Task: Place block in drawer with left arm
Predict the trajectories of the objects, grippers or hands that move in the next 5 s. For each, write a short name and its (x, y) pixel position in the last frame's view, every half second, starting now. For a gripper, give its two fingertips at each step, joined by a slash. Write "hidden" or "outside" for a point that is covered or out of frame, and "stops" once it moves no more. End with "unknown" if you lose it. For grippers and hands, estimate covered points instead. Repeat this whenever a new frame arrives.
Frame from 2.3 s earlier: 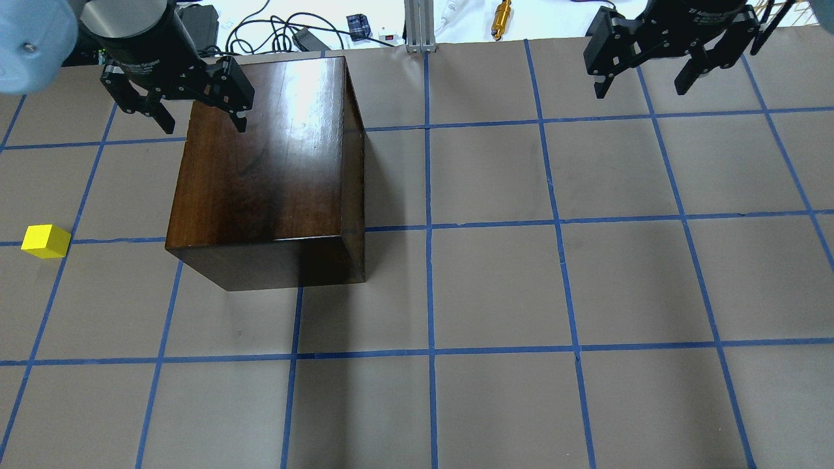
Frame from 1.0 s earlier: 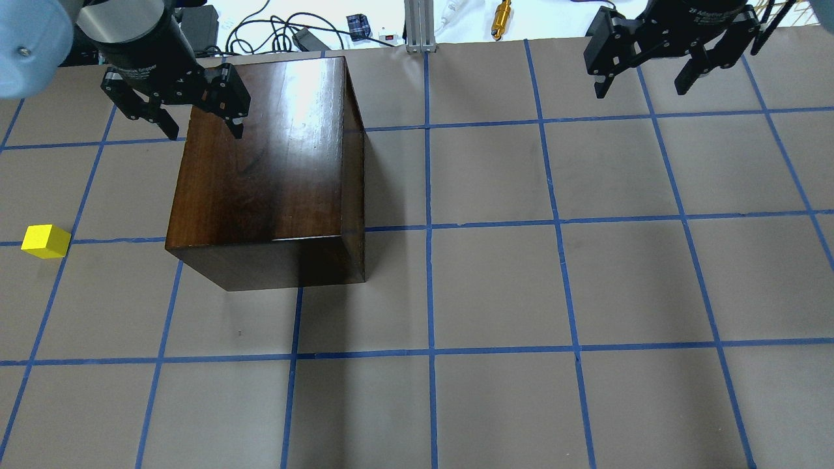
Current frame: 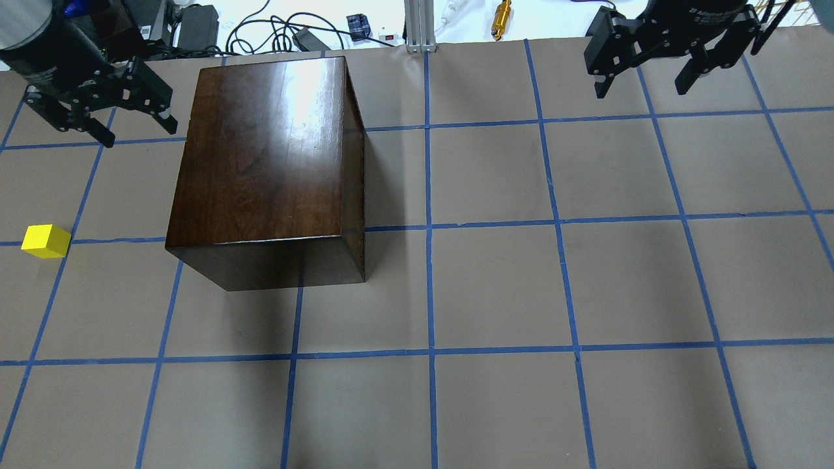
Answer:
robot's left gripper: (118, 142)/(176, 130) (112, 168)/(157, 154) (112, 181)/(149, 168) (132, 187)/(167, 175) (148, 190)/(184, 177) (154, 183)/(189, 173) (153, 186)/(187, 176) (158, 187)/(191, 176) (161, 188)/(194, 178) (161, 189)/(193, 179) (153, 189)/(187, 180)

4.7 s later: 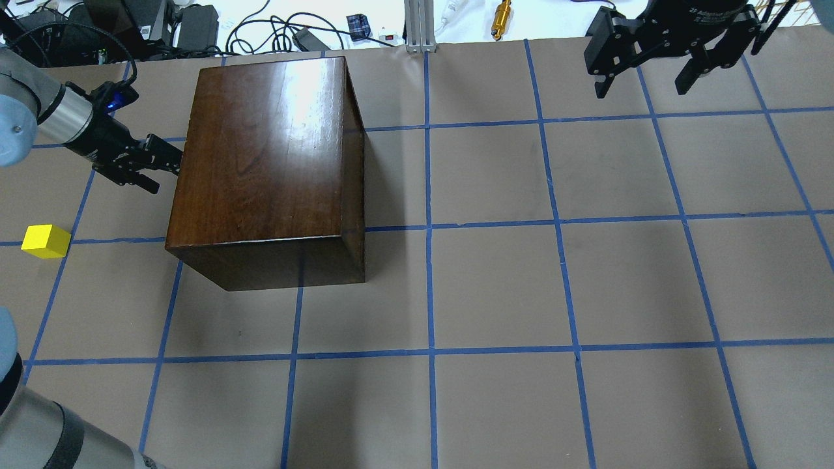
wooden drawer with metal handle: hidden (220, 175) (209, 175) (196, 176) (183, 176) (173, 177) (169, 178) (165, 178) stops
robot's left gripper: (159, 189)/(192, 178) (150, 190)/(184, 182) (136, 193)/(171, 184) (122, 197)/(156, 186) (107, 201)/(141, 189) (98, 203)/(132, 190) (91, 204)/(125, 190) (88, 205)/(122, 192) (81, 200)/(116, 186) (72, 191)/(108, 177) (41, 181)/(81, 168)

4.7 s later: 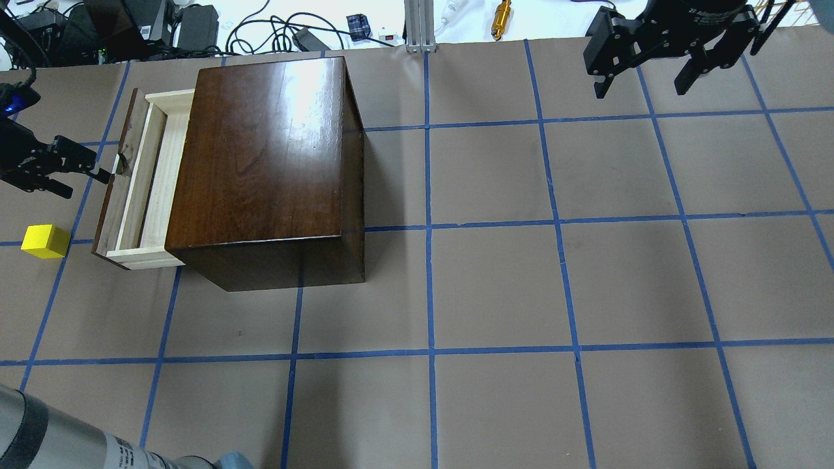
yellow block: (46, 241) (46, 241) (46, 241) (46, 241) (46, 241) (46, 241) (46, 241) (46, 241) (45, 242) (44, 245) (28, 236)
robot's left gripper: (64, 186)/(101, 171) (22, 179)/(66, 168) (3, 174)/(45, 177) (5, 188)/(28, 209) (23, 188)/(21, 224) (42, 202)/(30, 240) (42, 212)/(27, 251) (46, 220)/(32, 259) (52, 225)/(40, 264) (54, 231)/(45, 261) (43, 232)/(36, 255)

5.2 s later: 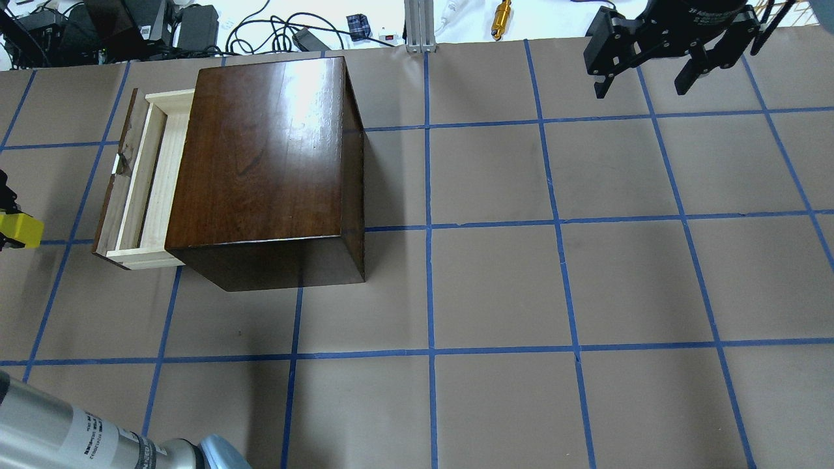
yellow block: (20, 231) (23, 192) (46, 157) (101, 146) (134, 151) (141, 157) (148, 163) (155, 173) (157, 178) (159, 183) (160, 185)
robot's left gripper: (26, 219)/(20, 243) (16, 187)/(9, 212) (53, 147)/(44, 174) (117, 132)/(107, 159) (144, 146)/(134, 171) (152, 150)/(143, 175) (159, 158)/(152, 183) (166, 167)/(159, 191) (171, 174)/(167, 197) (167, 162)/(162, 196) (141, 128)/(141, 171)

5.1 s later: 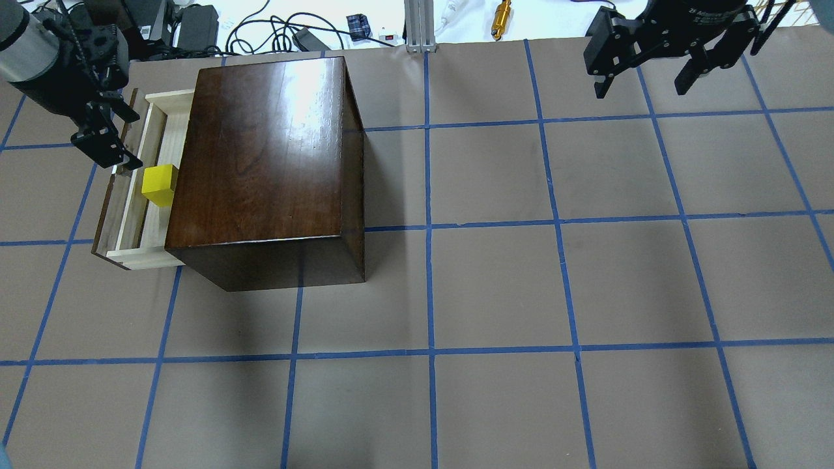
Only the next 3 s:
robot's left gripper: (137, 122)/(140, 165) (172, 112)/(194, 152) (196, 128)/(236, 155) (203, 134)/(256, 150) (192, 131)/(254, 134) (189, 137)/(254, 131) (191, 138)/(255, 131)

